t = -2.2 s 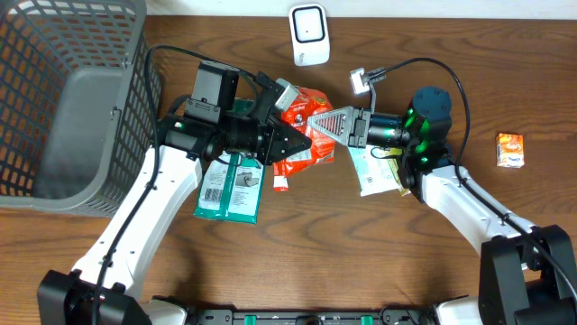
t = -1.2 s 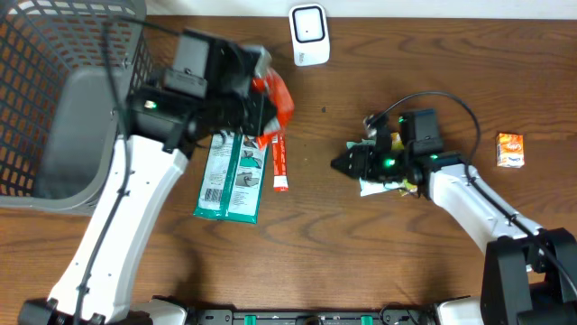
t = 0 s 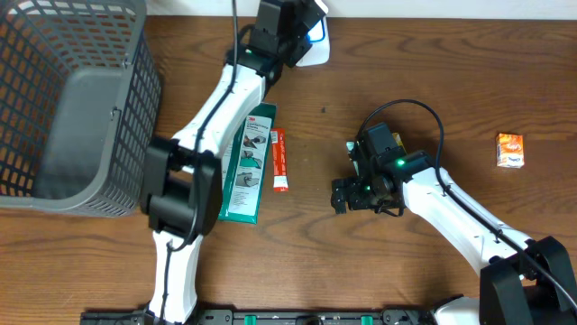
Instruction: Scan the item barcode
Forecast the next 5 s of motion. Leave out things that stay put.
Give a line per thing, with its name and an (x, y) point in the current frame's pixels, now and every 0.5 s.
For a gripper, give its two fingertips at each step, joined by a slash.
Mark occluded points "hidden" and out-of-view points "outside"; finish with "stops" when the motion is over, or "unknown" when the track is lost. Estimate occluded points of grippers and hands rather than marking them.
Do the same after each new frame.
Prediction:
red snack bag: hidden (299, 11) hidden hidden (296, 62) (317, 85) (338, 108) (344, 109) (349, 108) (391, 103) (465, 110)
robot's left gripper: (293, 20)/(297, 24) (300, 13)/(303, 17) (302, 14)/(305, 18) (291, 23)/(295, 27) (295, 95)/(300, 98) (330, 119)/(333, 121) (337, 123)/(340, 125) (346, 128)/(349, 131) (339, 119)/(347, 126) (290, 79)/(323, 99) (269, 94)/(304, 109)
robot's right gripper: (333, 203)/(373, 199) (333, 203)/(373, 199) (333, 203)/(372, 199) (333, 191)/(364, 187) (354, 151)/(380, 146) (374, 159)/(381, 135) (370, 163)/(369, 133) (347, 155)/(348, 137) (345, 142)/(346, 138) (373, 132)/(376, 131) (450, 132)/(454, 133)

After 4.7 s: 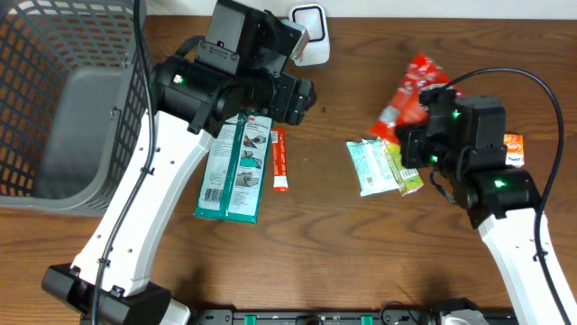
red snack bag: (417, 104) (467, 125) (471, 162) (471, 161) (471, 162) (495, 162) (507, 162) stops
mint green wipes packet: (372, 167) (372, 167) (372, 167) (372, 167) (372, 167) (372, 167) (372, 167) (372, 167) (372, 167) (360, 169) (343, 172)
small orange box: (510, 150) (510, 150) hidden hidden (510, 150) (524, 142) hidden (530, 139) stops
robot's left gripper: (276, 81)/(311, 99) (269, 95)/(304, 110) (267, 97)/(303, 112) (262, 101)/(291, 112) (264, 112)/(286, 120) (262, 114)/(285, 122) (230, 105)/(268, 113) (202, 107)/(243, 110) (179, 106)/(220, 103) (171, 108)/(219, 102) (171, 108)/(219, 102)
robot's right gripper: (403, 128)/(407, 128) (460, 149)/(464, 150) (456, 167)/(491, 176) (452, 145)/(462, 147) (451, 165)/(451, 165) (496, 177)/(499, 179) (449, 141)/(468, 147) (352, 157)/(369, 151) (353, 165)/(371, 159) (346, 169)/(364, 163) (315, 178)/(330, 173)

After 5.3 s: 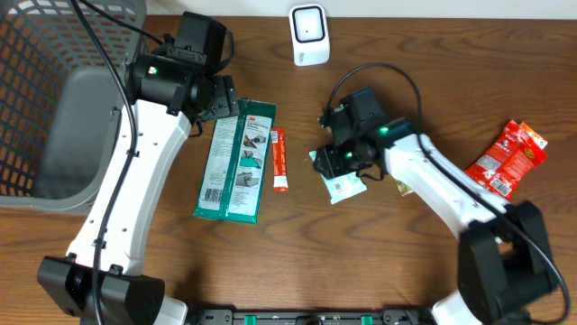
robot's left gripper: (171, 108)/(219, 102) (171, 108)/(219, 102) (171, 108)/(219, 102) (171, 108)/(219, 102) (171, 108)/(219, 102) (171, 108)/(219, 102) (171, 108)/(219, 102) (171, 104)/(220, 98) (258, 135)/(259, 135) (313, 166)/(314, 166) (317, 183)/(319, 183)
robot's right gripper: (316, 166)/(334, 160) (330, 166)/(349, 158) (329, 182)/(351, 174) (327, 181)/(347, 175) (340, 178)/(364, 170) (334, 185)/(355, 178) (328, 186)/(349, 179) (332, 175)/(355, 171) (329, 174)/(352, 171) (341, 173)/(360, 175) (339, 173)/(356, 176)

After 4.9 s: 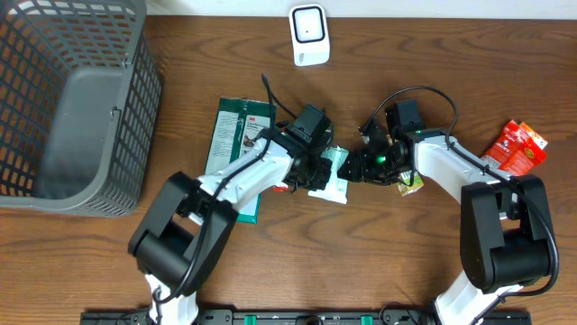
mint green wipes packet: (332, 173) (331, 173) (331, 172) (330, 170) (330, 169) (330, 168) (328, 168) (352, 132) (365, 89) hidden hidden
robot's left gripper: (318, 182)/(320, 182) (317, 180)/(318, 181) (315, 179)/(316, 179) (314, 179)/(315, 179) (314, 179)/(315, 179) (314, 178)/(315, 179) (309, 157)/(312, 158) (230, 128)/(234, 128) (156, 125)/(194, 114) (156, 131)/(195, 119) (156, 131)/(195, 119)
robot's right gripper: (339, 174)/(356, 177) (334, 167)/(349, 170) (333, 172)/(342, 175) (328, 169)/(336, 170) (326, 164)/(337, 165) (330, 162)/(335, 163) (330, 162)/(330, 162) (349, 146)/(349, 146) (372, 79)/(372, 79) (359, 13)/(359, 13) outside

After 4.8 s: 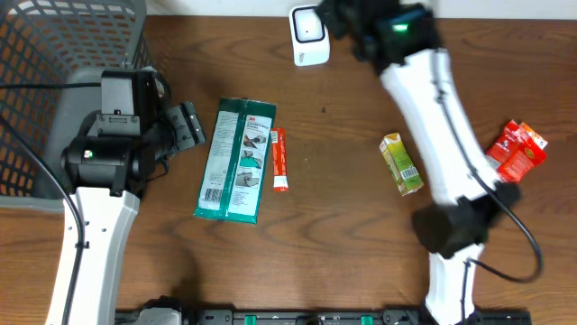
mint green wipes packet: hidden hidden (287, 14) (290, 18) (306, 24) (379, 58) (469, 119) (474, 145) (455, 145) (457, 145) (465, 145)
robot's right gripper: outside outside (294, 10)/(294, 10) (295, 10)/(295, 10) (304, 20)/(304, 20) (410, 51)/(410, 51) (472, 112)/(472, 112) (472, 133)/(507, 135) (466, 121)/(497, 126) (430, 131)/(432, 132) (458, 150)/(462, 151)

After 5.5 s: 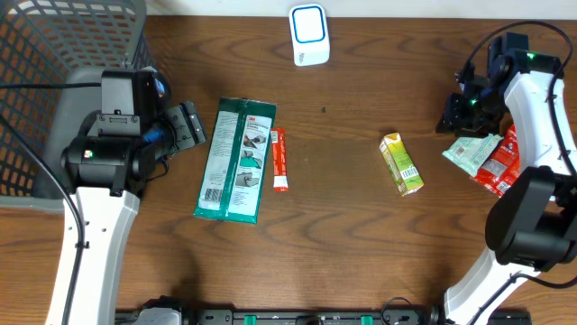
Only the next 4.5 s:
green and yellow carton: (401, 163) (401, 163) (390, 163) (376, 163) (373, 162) (373, 162) (373, 162) stops
robot's right gripper: (439, 130)/(454, 133) (428, 164)/(436, 166) (396, 180)/(401, 182) (379, 179)/(382, 180) (380, 181)/(380, 181) (388, 165)/(388, 165) (369, 187)/(369, 187) (346, 174)/(346, 174) (339, 168)/(339, 168) (404, 127)/(404, 127)

